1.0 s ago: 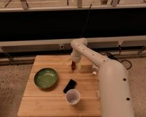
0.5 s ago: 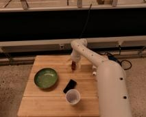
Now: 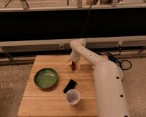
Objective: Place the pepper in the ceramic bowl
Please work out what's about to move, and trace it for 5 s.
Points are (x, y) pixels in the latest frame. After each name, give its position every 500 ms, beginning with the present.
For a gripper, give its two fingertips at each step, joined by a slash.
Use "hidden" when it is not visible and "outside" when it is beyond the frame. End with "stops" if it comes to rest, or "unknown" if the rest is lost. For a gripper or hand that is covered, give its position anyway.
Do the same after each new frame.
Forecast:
dark red pepper: (73, 66) (73, 66) (73, 66) (69, 64) (65, 65) (60, 67) (56, 69) (55, 70) stops
robot's right gripper: (77, 70)/(68, 65) (74, 69)/(72, 67) (74, 68)/(73, 68) (70, 65)/(69, 65) (65, 67)/(65, 66) (60, 69)/(60, 69) (56, 72)/(56, 72) (56, 73)/(55, 72) (59, 73)/(52, 73) stops

